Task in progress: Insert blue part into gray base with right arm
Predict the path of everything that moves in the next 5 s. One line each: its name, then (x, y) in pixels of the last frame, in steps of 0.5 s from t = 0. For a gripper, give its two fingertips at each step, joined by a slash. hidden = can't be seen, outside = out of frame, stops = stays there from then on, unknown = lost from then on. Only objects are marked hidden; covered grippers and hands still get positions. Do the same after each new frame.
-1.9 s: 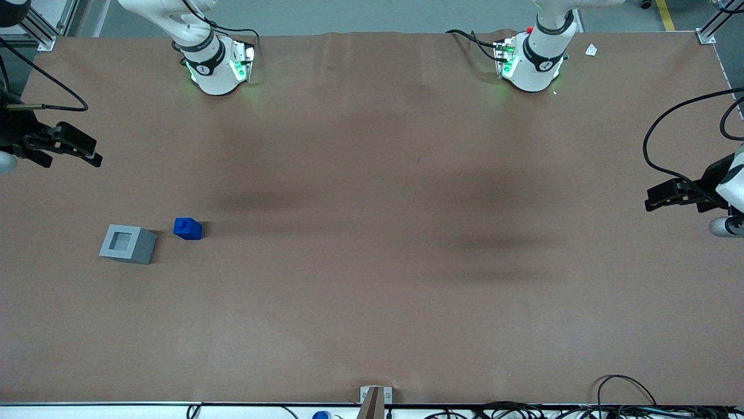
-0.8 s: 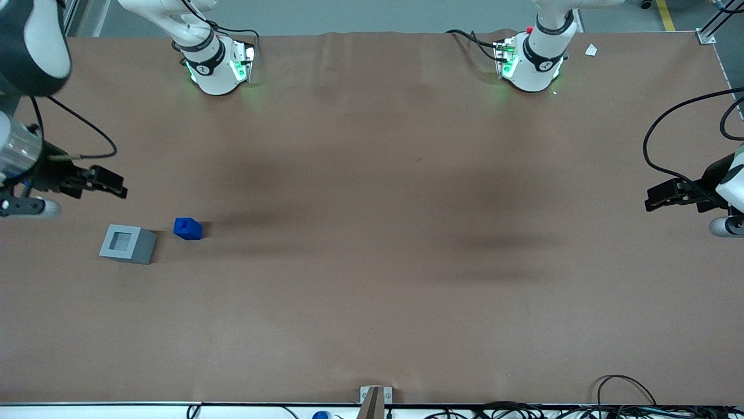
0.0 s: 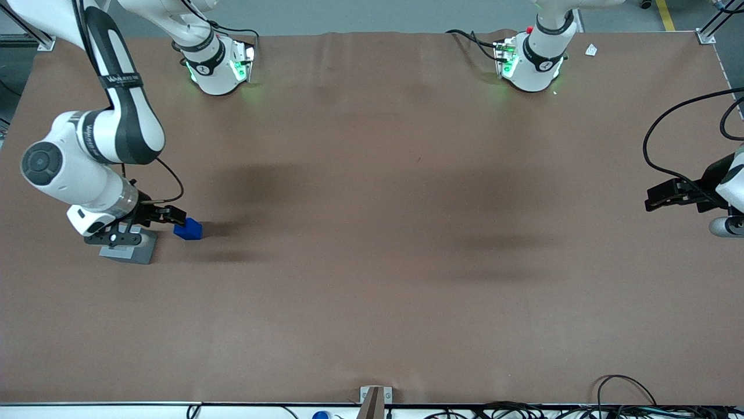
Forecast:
blue part: (188, 228) (188, 228) (188, 228) (189, 229) (189, 229) (184, 228) (149, 229) (130, 232) (119, 235) stops
gripper: (150, 223)/(183, 222) (170, 231)/(201, 229) (169, 230)/(200, 228) (172, 229)/(200, 227) (176, 230)/(192, 228) (174, 228)/(191, 227) (130, 230)/(148, 231) (101, 230)/(120, 232) (94, 232)/(112, 235) stops

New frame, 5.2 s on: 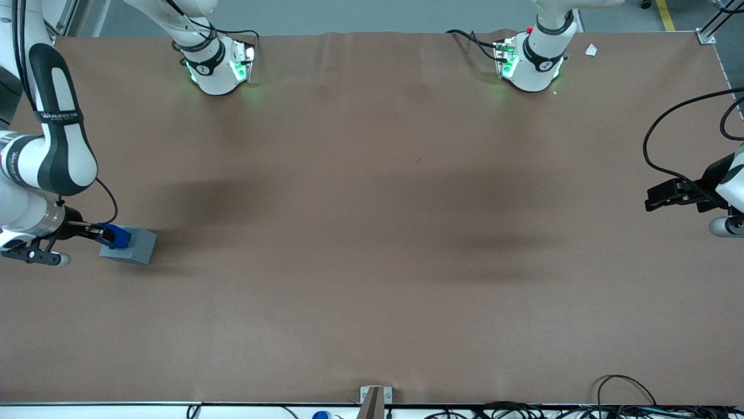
gripper: (94, 235)/(112, 238) (95, 236)/(112, 239) (96, 238)/(113, 240) (95, 239)/(113, 241) (95, 239)/(113, 241) (95, 239)/(113, 241) (96, 238)/(113, 240) (99, 235)/(116, 237) (88, 236)/(120, 240) (77, 227)/(113, 229) (56, 194)/(99, 191)

